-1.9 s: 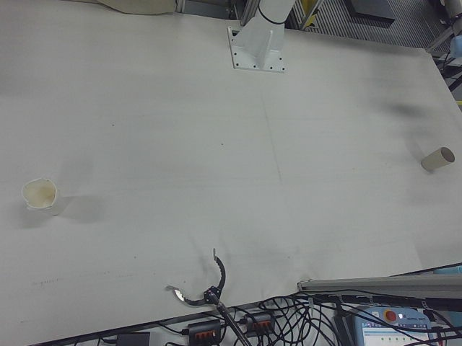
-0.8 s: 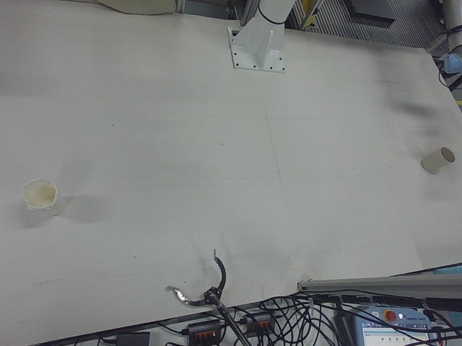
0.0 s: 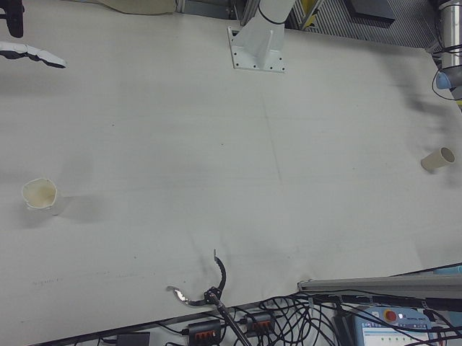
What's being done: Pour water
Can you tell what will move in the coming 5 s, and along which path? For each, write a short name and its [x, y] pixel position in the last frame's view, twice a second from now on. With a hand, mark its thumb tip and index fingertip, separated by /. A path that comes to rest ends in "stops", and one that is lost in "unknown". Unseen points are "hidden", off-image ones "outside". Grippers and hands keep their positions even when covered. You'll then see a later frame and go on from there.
left robot hand: [66, 65]/[0, 141] [74, 68]/[10, 143] [80, 71]/[18, 145] [82, 70]/[20, 146] [83, 70]/[20, 146] [82, 69]/[19, 146] outside outside outside outside [27, 170]/[11, 218]
right robot hand: outside outside [443, 137]/[461, 176] [433, 143]/[456, 181] [428, 145]/[451, 177] [427, 145]/[445, 167] [428, 146]/[444, 162] [430, 146]/[446, 161] [432, 146]/[447, 160] stops

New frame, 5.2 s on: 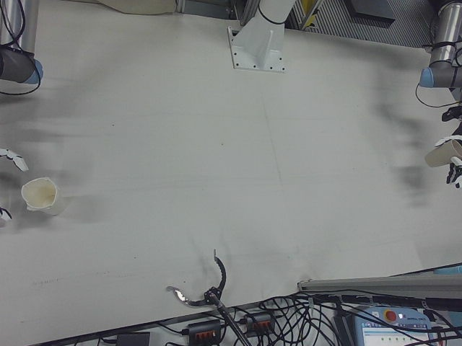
white paper cup: [43, 197] [55, 194] [68, 191] [90, 181] [138, 150] [185, 119] [229, 102] [267, 113] [293, 123] [280, 123] [206, 91]
tan cylindrical cup: [443, 154] [444, 153] [444, 152] [434, 152] [393, 150] [353, 148] [326, 147] hidden hidden hidden hidden
left robot hand: [27, 170]/[11, 218] [50, 172]/[42, 214] [73, 174]/[73, 210] [103, 168]/[111, 200] [152, 143]/[170, 174] [201, 118]/[228, 147] [245, 104]/[275, 131] [280, 113]/[297, 138] [303, 121]/[312, 145] [290, 123]/[301, 148] [224, 96]/[239, 126]
right robot hand: [435, 146]/[451, 158] [436, 145]/[452, 157] [437, 144]/[453, 157] [426, 143]/[442, 156] [386, 140]/[397, 154] [345, 137]/[352, 151] [313, 135]/[317, 150] [302, 135]/[305, 151] [295, 133]/[296, 150] [299, 128]/[304, 146] [336, 132]/[344, 148]

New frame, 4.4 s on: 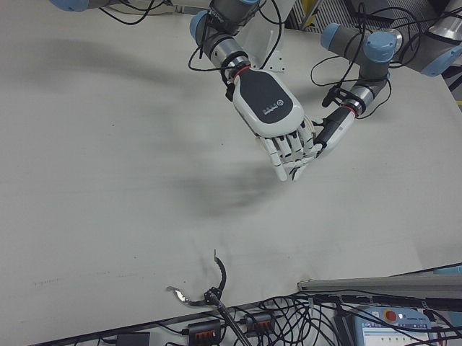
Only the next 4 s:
white paper cup: [290, 128] [216, 96] [142, 63] hidden hidden hidden hidden [4, 186] [4, 186]
tan cylindrical cup: hidden hidden [379, 147] [400, 151] [422, 155] [445, 159] [443, 159] stops
left robot hand: [299, 126]/[309, 151] [233, 100]/[247, 129] [166, 73]/[185, 108] [112, 101]/[128, 128] [58, 131]/[71, 150] [4, 161]/[14, 172] [20, 162]/[16, 181] [36, 163]/[18, 190] [44, 164]/[19, 194]
right robot hand: [295, 128]/[298, 146] [331, 132]/[338, 148] [367, 136]/[379, 151] [390, 141]/[402, 155] [412, 147]/[425, 159] [434, 152]/[448, 163] [432, 148]/[445, 164] [431, 144]/[442, 165] [430, 142]/[441, 165]

